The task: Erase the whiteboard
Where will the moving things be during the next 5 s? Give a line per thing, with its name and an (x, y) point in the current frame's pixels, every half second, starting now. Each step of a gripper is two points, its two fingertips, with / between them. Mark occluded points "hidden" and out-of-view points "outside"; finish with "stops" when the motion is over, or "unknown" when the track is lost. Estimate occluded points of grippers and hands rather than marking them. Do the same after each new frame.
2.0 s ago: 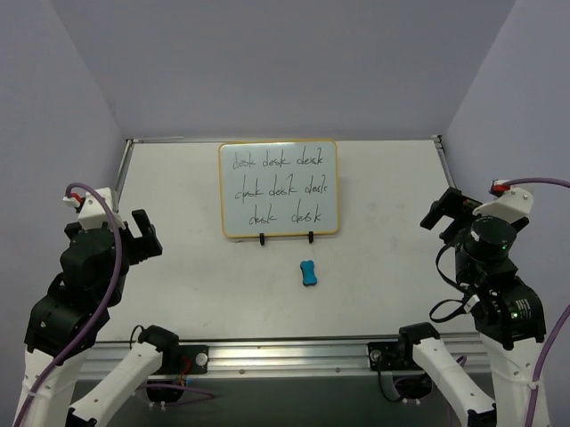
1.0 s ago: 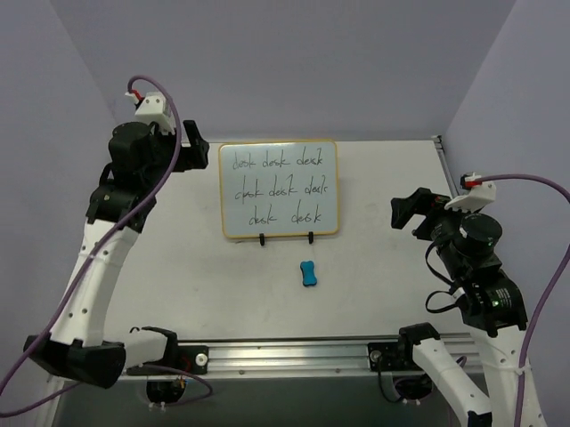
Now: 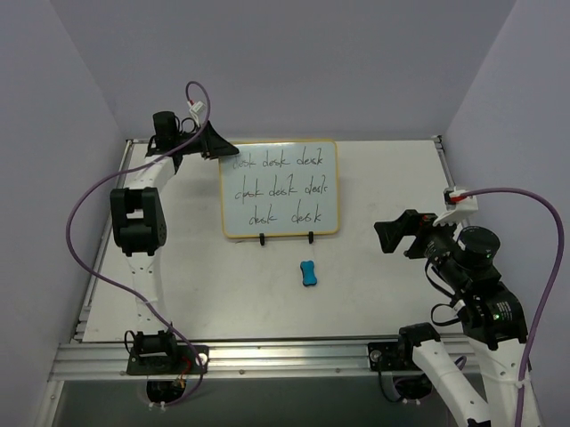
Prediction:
blue bone-shaped eraser: (308, 273) (308, 273) (308, 273) (308, 273) (308, 273) (308, 273) (308, 273) (308, 273) (308, 273) (295, 240) (263, 178)
robot's left gripper: (236, 151)/(239, 149) (237, 149)/(237, 148) (235, 155)/(235, 155) (232, 156)/(232, 156) (224, 153)/(225, 153) (226, 155)/(227, 155) (228, 154)/(228, 154) (227, 156)/(227, 156) (226, 158)/(226, 158) stops
robot's right gripper: (376, 224)/(407, 223) (373, 227)/(403, 226) (350, 240)/(373, 237) (335, 247)/(358, 245) (332, 247)/(356, 244) (331, 247)/(355, 243) (319, 257)/(343, 254) (299, 276)/(322, 271) (301, 272)/(308, 271) (294, 242)/(300, 240) (253, 179)/(259, 178)

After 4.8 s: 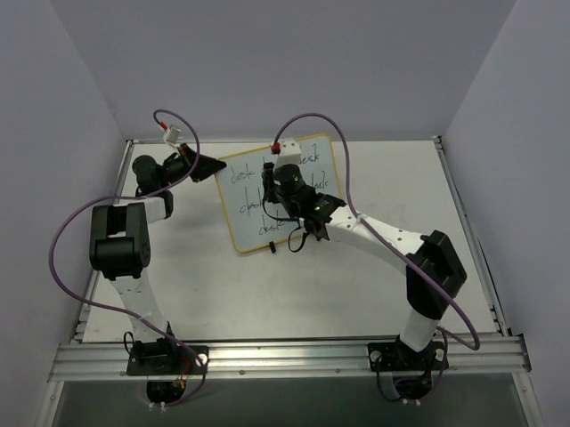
blue bone-shaped eraser: (272, 179) (246, 177) (238, 178) (239, 171) (240, 165) (245, 170) (263, 177) (249, 169) (246, 162) (284, 157) (288, 155)
robot's right gripper: (265, 181)/(271, 180) (241, 179)/(247, 177) (233, 173)/(239, 172) (249, 162)/(255, 161) (232, 161)/(238, 160) (235, 166)/(241, 167) (260, 174)/(266, 175) (233, 150)/(239, 150) (234, 159)/(240, 160) (284, 152)/(290, 153) (286, 151)/(292, 151)

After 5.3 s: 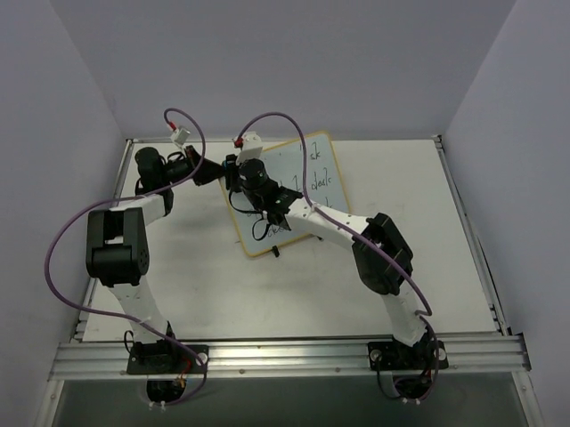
blue bone-shaped eraser: (232, 169) (280, 150) (316, 141) (286, 154) (286, 156) (317, 159) (316, 166) (311, 167) (313, 165) (277, 201) (261, 207)
robot's left gripper: (229, 169)/(230, 170) (228, 173)/(229, 174) (228, 175)/(229, 176) (229, 177)/(230, 178) stops
robot's right gripper: (226, 168)/(232, 167) (280, 142)/(286, 142) (309, 137)/(314, 137) (253, 164)/(258, 163) (284, 154)/(289, 154) (314, 157)/(319, 157) (309, 163)/(314, 163) (306, 164)/(311, 163) (311, 163)/(316, 163) (282, 191)/(287, 190) (232, 213)/(238, 210)

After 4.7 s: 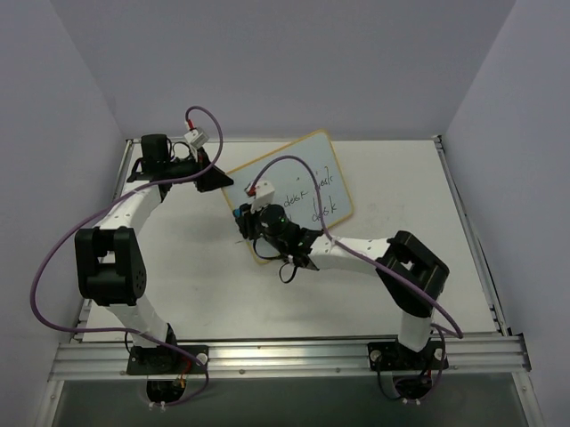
blue bone-shaped eraser: (241, 220) (279, 196) (302, 184) (248, 215) (272, 200) (253, 218) (267, 208) (281, 201) (249, 226) (281, 204) (310, 183)
robot's right gripper: (239, 217)/(244, 214) (266, 195)/(272, 194) (300, 178)/(305, 178) (235, 221)/(240, 219) (266, 197)/(272, 196) (250, 214)/(256, 213) (254, 210)/(260, 209) (283, 192)/(289, 192) (238, 233)/(243, 231) (272, 204)/(278, 203) (308, 180)/(313, 180)

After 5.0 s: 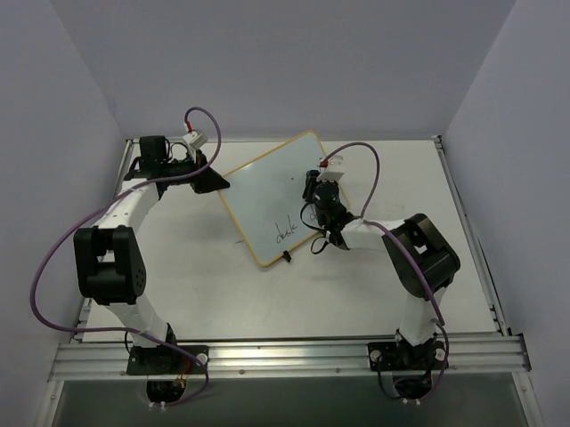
blue bone-shaped eraser: (313, 181) (282, 178) (305, 181) (313, 181) (303, 171) (335, 177) (318, 168) (321, 167) (332, 168) (321, 158) (319, 170)
robot's right gripper: (307, 179)/(312, 179) (278, 175)/(284, 174) (314, 177)/(319, 177) (307, 179)/(312, 180) (297, 166)/(302, 166) (334, 176)/(339, 177) (302, 155)/(307, 155) (329, 170)/(334, 171) (325, 162)/(330, 163) (311, 150)/(316, 150) (314, 161)/(319, 161)

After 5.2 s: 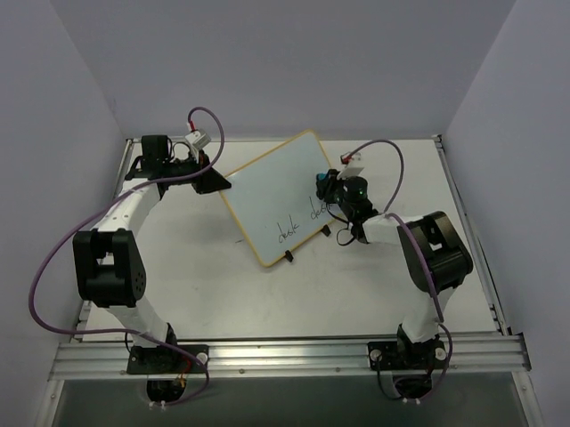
blue bone-shaped eraser: (322, 185) (302, 201) (315, 201) (335, 200) (324, 185) (335, 197) (317, 201) (325, 210) (322, 210) (286, 200) (280, 207)
robot's right gripper: (317, 182)/(322, 182) (296, 199)/(300, 199) (329, 197)/(334, 198) (331, 197)/(336, 199) (317, 181)/(322, 183) (331, 195)/(335, 197) (311, 202)/(315, 203) (318, 203)/(323, 205) (324, 209)/(329, 211) (277, 198)/(283, 199) (281, 213)/(286, 215)

